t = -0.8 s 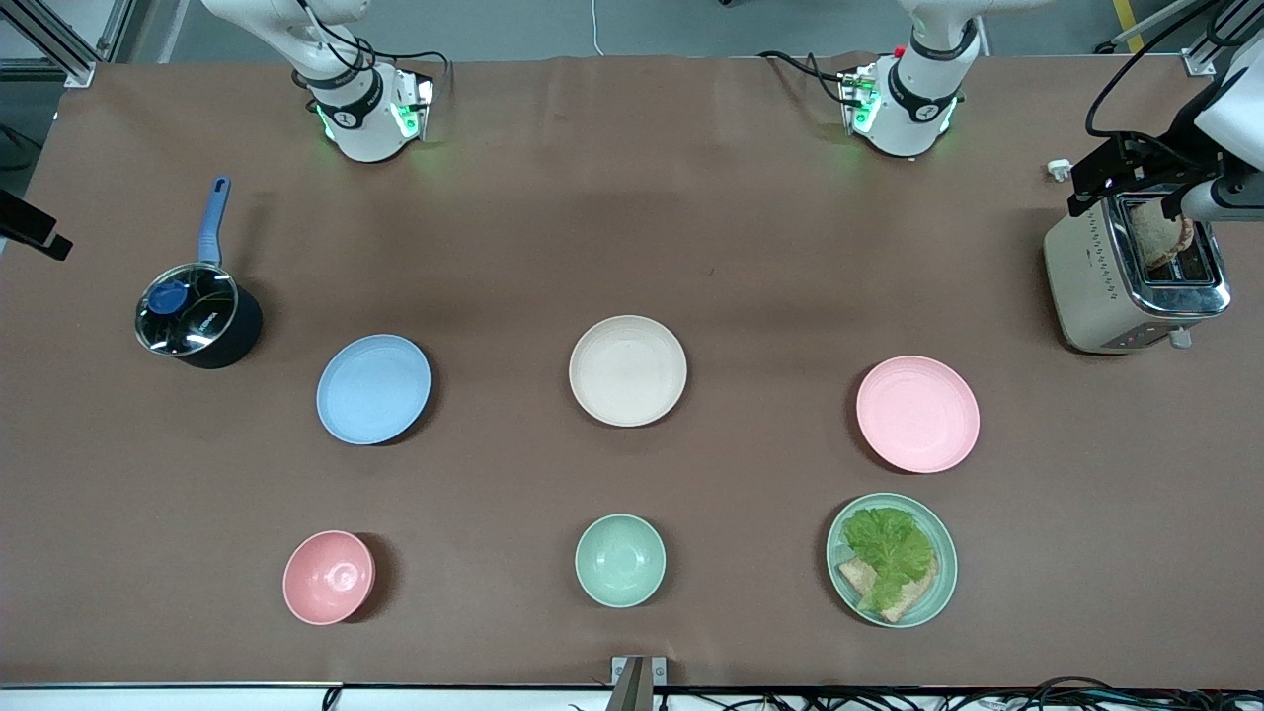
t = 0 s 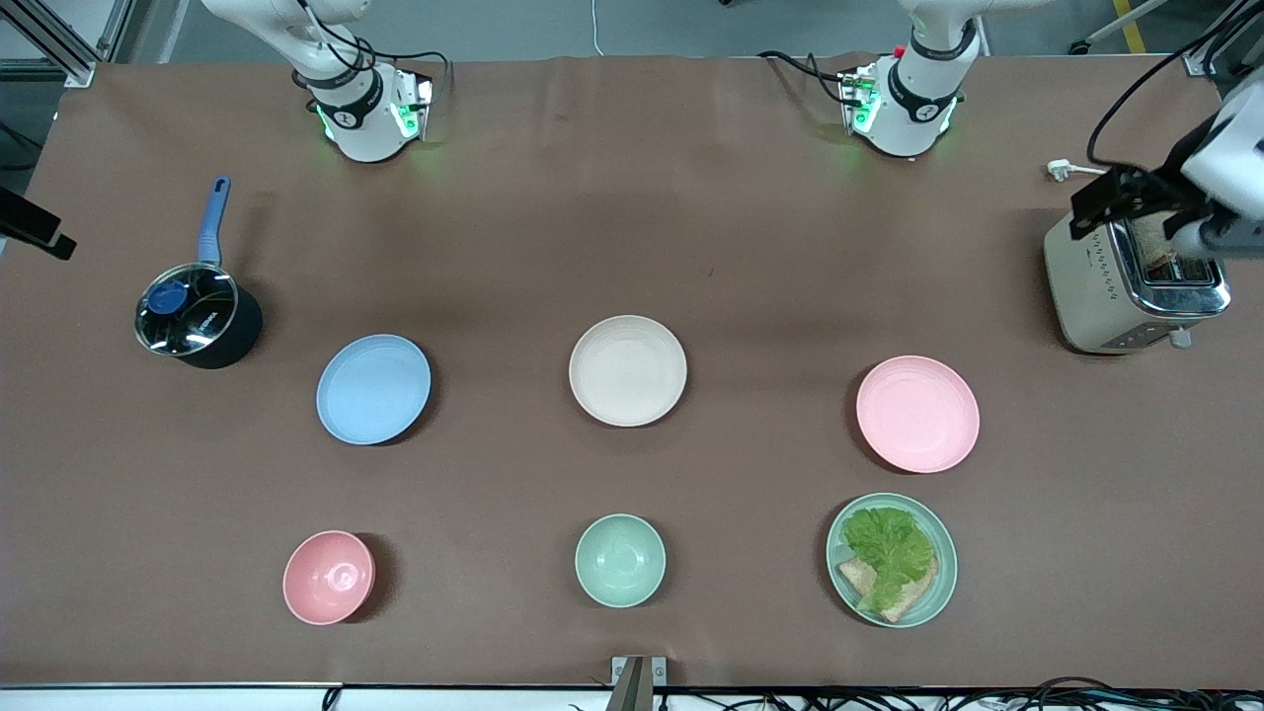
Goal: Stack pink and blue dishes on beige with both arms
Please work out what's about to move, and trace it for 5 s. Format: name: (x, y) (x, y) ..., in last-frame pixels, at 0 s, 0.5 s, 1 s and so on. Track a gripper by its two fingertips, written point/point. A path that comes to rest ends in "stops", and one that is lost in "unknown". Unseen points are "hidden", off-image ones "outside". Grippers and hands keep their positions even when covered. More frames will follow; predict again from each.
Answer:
pink plate: (918, 413) (918, 413) (918, 413) (918, 413) (915, 410) (909, 408) (880, 405) (786, 385) (692, 365) (644, 364) (632, 369)
blue plate: (373, 389) (373, 389) (373, 389) (373, 389) (373, 389) (373, 389) (369, 388) (355, 384) (341, 381) (348, 369) (452, 365)
robot's left gripper: (1076, 232)/(1162, 232) (1004, 340)/(1072, 341) (977, 402)/(1030, 400) (951, 406)/(987, 405) (952, 403)/(973, 404) (962, 405)/(966, 405) (952, 405)/(955, 405) (847, 372)/(850, 372) (725, 342)/(728, 342) (694, 352)/(697, 352) (685, 361)/(687, 360)
robot's right gripper: outside/(70, 252) (100, 309)/(160, 311) (203, 359)/(250, 356) (264, 388)/(304, 382) (295, 400)/(332, 395) (308, 401)/(341, 396) (322, 400)/(339, 398) (330, 396)/(333, 395) (299, 395)/(301, 394) (293, 373)/(295, 373) (390, 366)/(393, 366)

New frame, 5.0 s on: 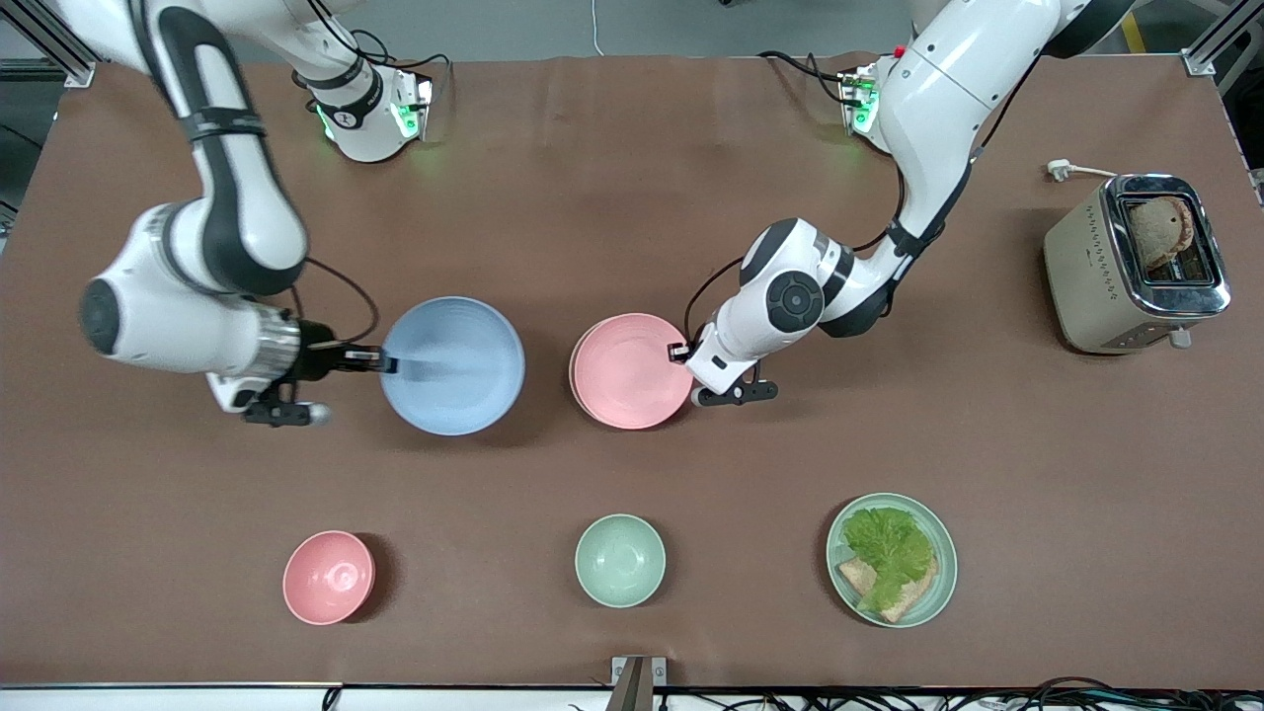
blue plate: (452, 365) (535, 358) (577, 346) (598, 351) (618, 357) (628, 362) stops
robot's left gripper: (685, 361)/(687, 360) (669, 362)/(690, 359) (772, 388)/(833, 377) (977, 372)/(1064, 364) (1074, 269)/(1176, 262) (1095, 226)/(1187, 222) (1088, 220)/(1179, 216) (1085, 221)/(1175, 218) (1064, 219)/(1155, 218) (1077, 220)/(1168, 217) (1078, 220)/(1169, 216)
robot's right gripper: (390, 366)/(393, 366) (477, 354)/(481, 355) (521, 345)/(524, 345) (555, 355)/(558, 355) (573, 352)/(576, 352) (568, 355)/(578, 355) (529, 373)/(573, 375) (327, 355)/(389, 359) (90, 305)/(158, 324) outside/(67, 260) outside/(78, 262)

